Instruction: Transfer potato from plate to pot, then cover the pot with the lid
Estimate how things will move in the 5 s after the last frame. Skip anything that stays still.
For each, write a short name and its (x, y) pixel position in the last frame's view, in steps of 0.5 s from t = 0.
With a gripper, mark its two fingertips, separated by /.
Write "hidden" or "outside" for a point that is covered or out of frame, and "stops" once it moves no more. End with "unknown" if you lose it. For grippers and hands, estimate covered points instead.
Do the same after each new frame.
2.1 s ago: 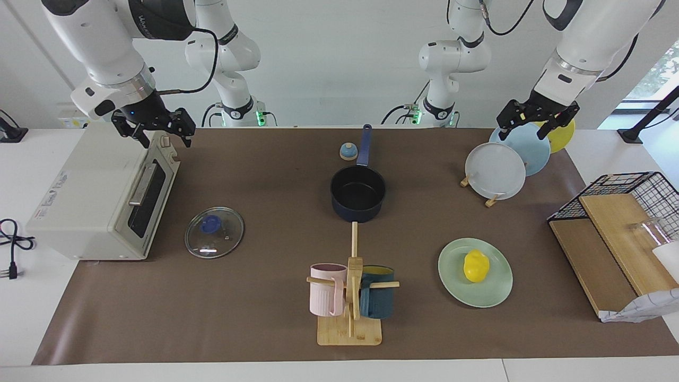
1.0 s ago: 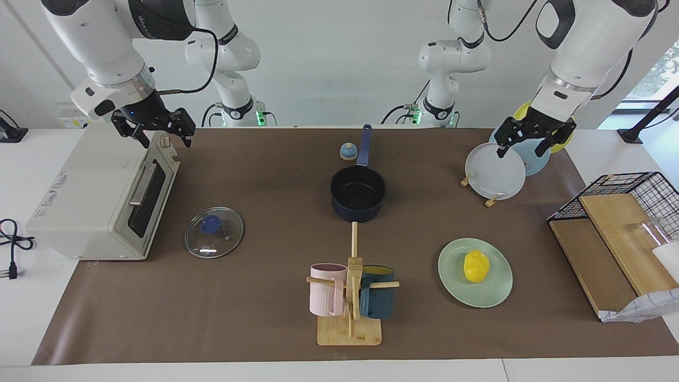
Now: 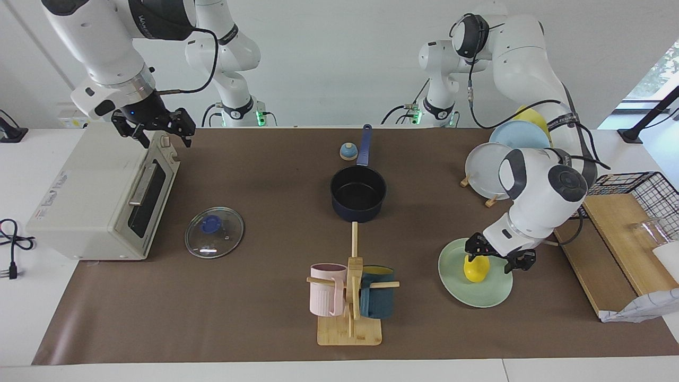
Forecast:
yellow potato: (476, 266) (476, 266) (476, 266) (476, 267) (477, 269) (484, 262) (451, 214) (386, 178) (362, 178) (360, 184) (359, 188)
robot's left gripper: (473, 259)/(506, 269) (467, 262)/(500, 273) (462, 259)/(493, 270) (461, 259)/(491, 270) (468, 264)/(489, 271) (474, 256)/(497, 262) (430, 192)/(452, 192) (362, 175)/(381, 171) (352, 181)/(370, 178) (349, 186)/(366, 183) (349, 189)/(366, 186)
robot's right gripper: (149, 145)/(187, 145) (149, 145)/(187, 145) (149, 145)/(187, 145) (159, 157)/(198, 154) (187, 193)/(222, 185) (197, 218)/(229, 207) (194, 230)/(224, 220) (197, 229)/(226, 219) (197, 230)/(225, 221) stops

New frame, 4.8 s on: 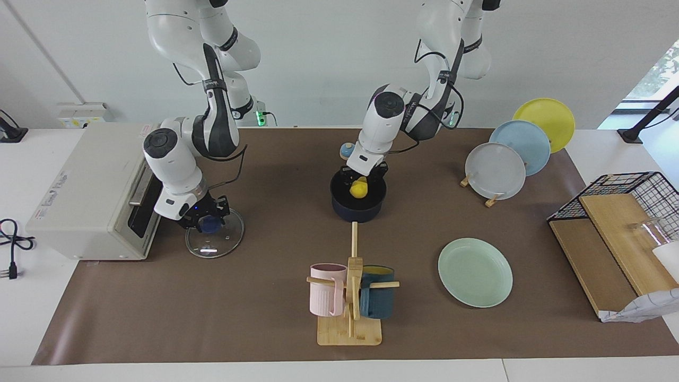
glass lid with blue knob: (214, 232) (213, 229) (224, 217) (237, 208) (275, 193) (330, 175) (355, 170) (359, 178) (358, 183) stops
robot's left gripper: (349, 188)/(366, 185) (349, 189)/(366, 187) (345, 187)/(371, 185) (353, 175)/(381, 173) (422, 157)/(454, 157) (489, 150)/(524, 151) (493, 132)/(530, 133) (492, 134)/(528, 135) (492, 135)/(528, 136) (498, 138)/(535, 138) (502, 140)/(539, 139)
robot's right gripper: (201, 230)/(222, 223) (201, 227)/(222, 220) (210, 215)/(231, 206) (224, 204)/(246, 197) (256, 193)/(278, 187) (320, 166)/(342, 162) (350, 161)/(371, 158) (348, 174)/(369, 171) (347, 178)/(367, 175) stops

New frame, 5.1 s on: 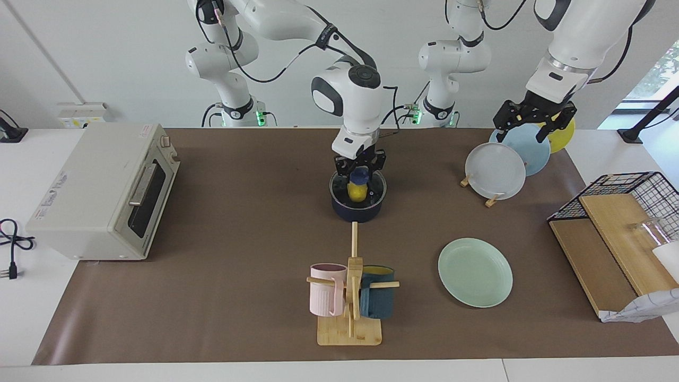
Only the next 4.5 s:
robot's left gripper: (504, 140)/(541, 139) (506, 140)/(542, 139) (505, 140)/(542, 139) (524, 141)/(559, 138) (507, 141)/(544, 139) (504, 141)/(541, 140) (500, 140)/(536, 139) stops
robot's right gripper: (349, 182)/(368, 179) (341, 181)/(371, 177) (291, 178)/(325, 176) (236, 170)/(273, 168) (188, 157)/(227, 154) (158, 144)/(198, 140) (155, 144)/(194, 141) (155, 143)/(194, 141) (151, 141)/(190, 140) (149, 141)/(188, 141)

